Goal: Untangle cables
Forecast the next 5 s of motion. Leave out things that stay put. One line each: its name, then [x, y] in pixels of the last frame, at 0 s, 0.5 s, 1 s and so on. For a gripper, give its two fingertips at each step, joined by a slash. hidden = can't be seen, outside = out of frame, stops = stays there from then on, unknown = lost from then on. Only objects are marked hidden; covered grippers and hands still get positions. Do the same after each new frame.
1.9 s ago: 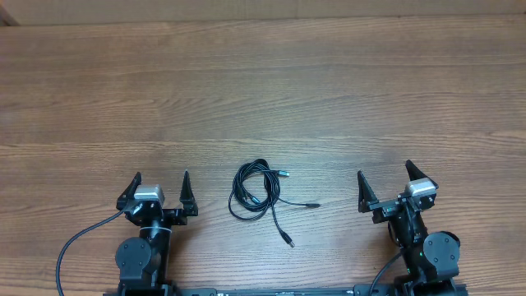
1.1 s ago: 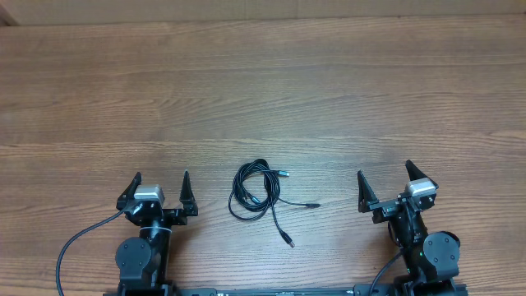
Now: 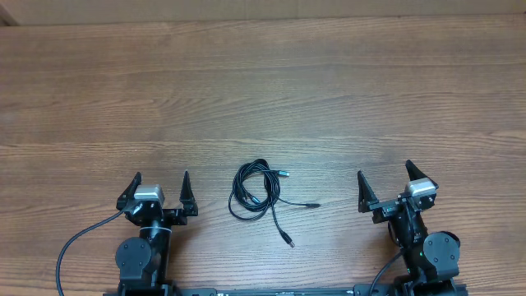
tangled black cable bundle: [260, 192] [260, 192] [260, 192] [260, 192] [260, 192] [260, 192] [260, 192] [260, 192] [260, 194] [254, 190] [234, 190]
robot's left gripper: [142, 173]/[186, 173] [142, 173]/[186, 173] [154, 166]/[198, 173] [140, 165]/[190, 175] [153, 151]/[201, 163] [210, 165]/[244, 166] [241, 182]/[265, 172] [228, 179]/[246, 174] [243, 183]/[243, 183] [240, 161]/[240, 161] [216, 169]/[223, 166]

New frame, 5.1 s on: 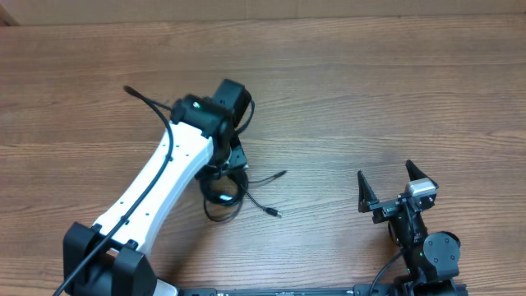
tangled black cable bundle: [229, 190] [230, 190] [231, 189] [232, 189] [235, 187] [248, 180] [267, 171] [286, 161] [283, 172] [275, 183] [268, 189]
robot's left gripper: [211, 176]/[234, 168] [226, 187]/[262, 169] [244, 179]/[272, 158] [234, 189]/[254, 171] [238, 187]/[251, 175] [285, 160]/[285, 160] [269, 179]/[286, 171] [264, 170]/[282, 161] [269, 177]/[270, 177] [250, 199]/[269, 172] [243, 174]/[260, 165]

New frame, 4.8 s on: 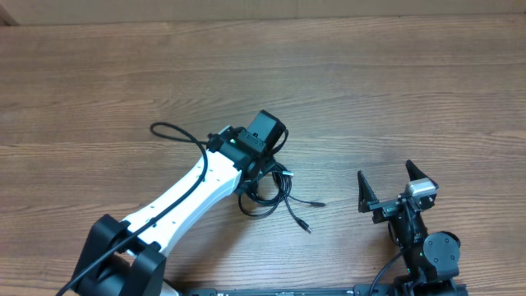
tangled black cable bundle: [270, 188] [265, 189] [261, 190] [257, 188] [254, 185] [251, 182] [255, 182] [257, 182] [261, 180] [266, 184] [273, 186]
robot's left gripper: [241, 178]/[259, 163] [238, 180]/[255, 175] [233, 196]/[233, 195] [231, 210]/[257, 186] [216, 182]/[248, 173] [217, 171]/[239, 170] [228, 176]/[255, 174] [209, 159]/[242, 156] [234, 181]/[236, 181] [240, 191]/[241, 191] [242, 189]/[242, 189]

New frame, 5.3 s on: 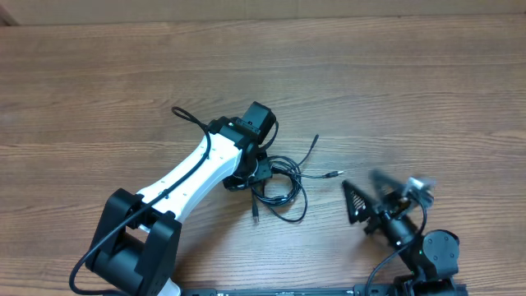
tangled black cable bundle: [284, 181] [295, 168] [291, 159] [278, 155] [261, 153] [278, 148] [299, 144] [318, 160] [331, 173] [331, 182] [325, 193]
robot's left gripper: [253, 182]/[253, 182] [266, 169]/[266, 169] [263, 159]/[263, 159] [225, 177]/[225, 177] [231, 174]/[231, 174] [246, 164]/[246, 164] [269, 152]/[269, 152] [291, 154]/[291, 154] [323, 167]/[323, 167] [318, 167]/[318, 167] [302, 166]/[302, 166]
robot's right gripper: [345, 182]/[370, 172] [322, 219]/[329, 206] [331, 219]/[352, 221] [332, 228]/[350, 226] [331, 230]/[345, 233] [340, 206]/[352, 213] [344, 199]/[354, 202] [343, 195]/[352, 203] [345, 185]/[349, 187] [339, 194]/[339, 194] [328, 220]/[328, 220]

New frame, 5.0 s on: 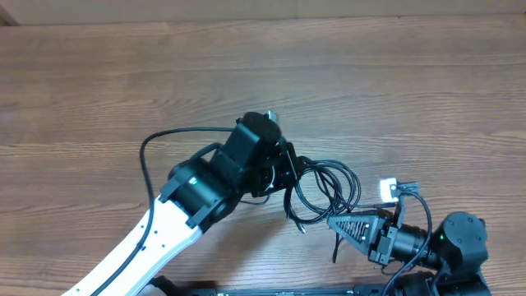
tangled black cable bundle: [325, 193] [317, 192] [257, 207] [266, 199] [299, 204] [316, 214] [318, 211] [322, 204] [324, 194] [313, 197] [291, 209]
robot's left gripper: [302, 166]/[302, 166] [314, 164]/[314, 164] [258, 179]/[258, 179] [263, 177]/[264, 177] [309, 192]/[310, 192] [328, 200]/[328, 201] [326, 191]/[329, 195] [288, 178]/[317, 185] [272, 175]/[304, 177] [305, 179]/[306, 179] [270, 193]/[271, 193]
robot's right gripper: [328, 220]/[328, 220] [339, 211]/[339, 211] [337, 202]/[337, 202] [328, 216]/[340, 207] [326, 215]/[343, 194] [331, 210]/[341, 196] [329, 218]/[329, 218] [342, 197]/[342, 197] [342, 191]/[342, 191] [340, 193]/[340, 193] [331, 222]/[331, 222]

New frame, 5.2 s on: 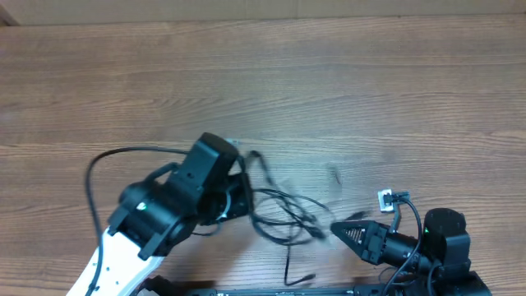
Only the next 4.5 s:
tangled black cable bundle: [282, 214] [256, 174] [243, 196] stops
robot's left gripper: [246, 196]/[246, 196] [230, 164]/[230, 164] [238, 183]/[264, 169] [233, 194]/[254, 184] [186, 211]/[207, 197] [153, 221]/[189, 186] [186, 202]/[211, 177] [218, 198]/[234, 187] [227, 200]/[236, 194] [232, 197]/[233, 197]
robot's right gripper: [334, 226]/[335, 226] [337, 219]/[345, 221] [338, 222]/[351, 226] [341, 219]/[356, 225] [342, 218]/[358, 224] [348, 212]/[367, 221] [350, 211]/[371, 221] [350, 215]/[371, 226] stops

